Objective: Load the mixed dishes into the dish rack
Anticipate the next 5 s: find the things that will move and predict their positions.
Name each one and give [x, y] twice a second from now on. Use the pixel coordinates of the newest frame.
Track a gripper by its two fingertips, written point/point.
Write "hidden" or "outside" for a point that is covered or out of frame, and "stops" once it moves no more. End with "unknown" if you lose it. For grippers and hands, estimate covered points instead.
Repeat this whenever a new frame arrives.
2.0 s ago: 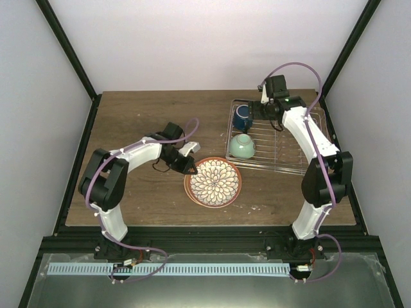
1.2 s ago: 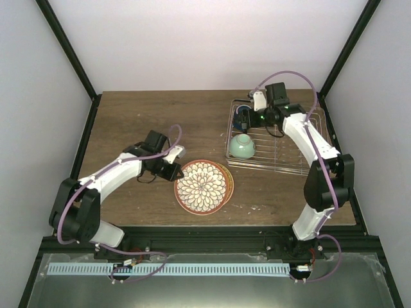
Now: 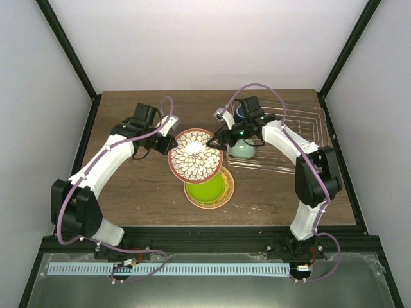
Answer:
floral patterned plate: [196, 156] [197, 151] [197, 152] [197, 153] [208, 136] [222, 113] [243, 101] [274, 96] [288, 97] [294, 102] [295, 110]
robot's left gripper: [176, 144]/[177, 145] [178, 140]/[179, 140] [178, 139]/[179, 139] [176, 131]/[183, 134] [164, 117]/[182, 124] [142, 105]/[163, 107] [147, 108]/[166, 109] stops
robot's right gripper: [207, 145]/[215, 136] [205, 146]/[209, 140] [207, 144]/[208, 143] [205, 144]/[206, 143] [205, 142]/[205, 141] [224, 109]/[225, 107] [261, 98]/[263, 96] [287, 91]/[290, 89] [289, 92]/[291, 89] [296, 93]/[297, 90] [295, 99]/[296, 96]

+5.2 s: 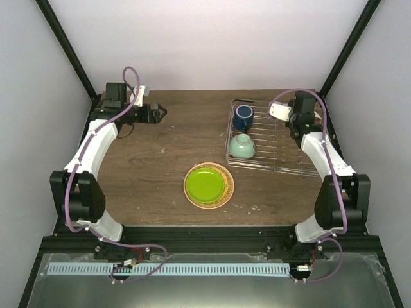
floral patterned plate: [296, 114] [295, 116] [295, 118] [293, 121] [291, 123] stops
robot's left gripper: [148, 111]/[166, 112] [149, 113]/[167, 113] [149, 113]/[167, 113] [150, 114]/[168, 113] [151, 114]/[168, 113] [149, 118]/[167, 117] [149, 126]/[166, 124] [167, 153]/[184, 155] [177, 175]/[187, 179] [185, 178]/[191, 181] [186, 177]/[192, 180]
robot's right gripper: [295, 106]/[295, 103] [296, 109]/[297, 105] [295, 110]/[299, 97] [291, 113]/[300, 91] [280, 109]/[297, 89] [274, 90]/[299, 78] [270, 89]/[294, 80] [263, 84]/[285, 79] [256, 84]/[277, 79] [257, 92]/[279, 87] [259, 92]/[281, 88]

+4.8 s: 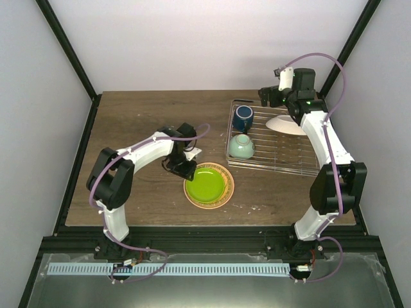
lime green plate: [205, 185] [207, 184] [207, 189] [200, 180] [194, 172] [195, 156] [195, 143] [196, 141] [214, 134] [256, 128] [278, 129]
robot's left gripper: [185, 177]/[192, 180] [188, 181]/[193, 184] [191, 181]/[192, 182] [186, 172]/[186, 172] [177, 163]/[177, 163] [177, 145]/[177, 145] [178, 135]/[178, 135] [175, 130]/[183, 133] [147, 118]/[170, 120] [155, 124]/[176, 124] [158, 127]/[178, 126]
robot's right gripper: [259, 92]/[281, 87] [259, 93]/[281, 89] [259, 94]/[282, 90] [256, 96]/[278, 91] [225, 118]/[239, 107] [208, 138]/[216, 126] [204, 140]/[206, 135] [206, 139]/[207, 139] [229, 127]/[229, 127] [268, 124]/[269, 123] [289, 128]/[290, 127]

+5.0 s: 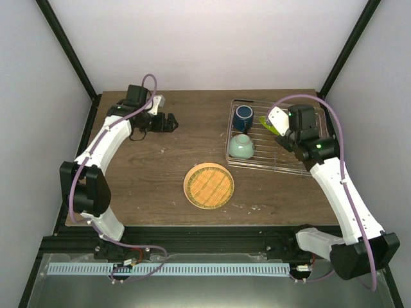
lime green plate: [278, 129] hidden [293, 139] [300, 135] [304, 130] [301, 130] [298, 130] [290, 131] stops
robot's left gripper: [158, 126]/[177, 126] [158, 127]/[178, 126] [158, 127]/[178, 126] [157, 127]/[177, 126] [156, 127]/[177, 126] [156, 127]/[176, 126] [156, 127]/[176, 126] [156, 127]/[176, 126] [156, 127]/[176, 126] [156, 127]/[176, 126] [154, 143]/[175, 143]
robot's right gripper: [288, 126]/[289, 125] [299, 131]/[299, 130] [299, 135]/[299, 134] [306, 131]/[306, 129] [308, 126]/[308, 125] [305, 125]/[305, 124] [301, 125]/[302, 124] [296, 128]/[296, 125] [293, 132]/[297, 117] [285, 132]/[293, 110] [254, 115]/[270, 96]

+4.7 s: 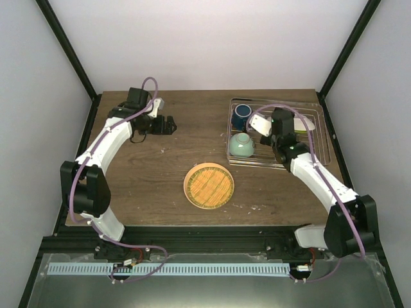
woven bamboo plate: [210, 187] [210, 187] [210, 187] [210, 187] [210, 187] [214, 189] [215, 189] [206, 179] [193, 160] [194, 145] [195, 137]
robot's left gripper: [155, 129]/[176, 128] [167, 156]/[187, 159] [182, 172]/[199, 179] [187, 174]/[203, 182] [191, 177]/[206, 184] [196, 182]/[201, 184] [199, 179]/[199, 180] [188, 170]/[189, 170] [172, 151]/[173, 151] [174, 138]/[174, 138] [174, 133]/[175, 133]
robot's right gripper: [268, 130]/[279, 108] [238, 92]/[259, 77] [232, 82]/[255, 73] [234, 95]/[257, 86] [236, 95]/[259, 87] [238, 96]/[261, 86] [239, 100]/[262, 90] [231, 109]/[252, 98] [216, 127]/[229, 114] [208, 140]/[216, 127] [204, 142]/[205, 140]

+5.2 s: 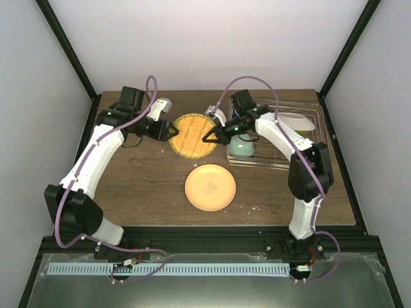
woven bamboo plate: [193, 135] [207, 129] [251, 133] hidden hidden [302, 141] [302, 141] [297, 143] [293, 142] stops
robot's left gripper: [170, 130]/[178, 133] [159, 128]/[178, 132] [162, 131]/[180, 131] [165, 130]/[182, 130] [165, 130]/[183, 130] [166, 131]/[183, 131] [166, 131]/[184, 131] [166, 131]/[184, 131] [167, 133]/[184, 132] [173, 147]/[191, 148] [173, 161]/[192, 166]
robot's right gripper: [204, 140]/[204, 140] [222, 129]/[222, 128] [267, 132]/[267, 131] [293, 133]/[293, 132] [304, 145]/[305, 145] [308, 136]/[309, 135] [309, 139]/[309, 138] [304, 143]/[306, 137] [301, 149]/[306, 136] [255, 131]/[267, 115] [230, 94]/[247, 84]

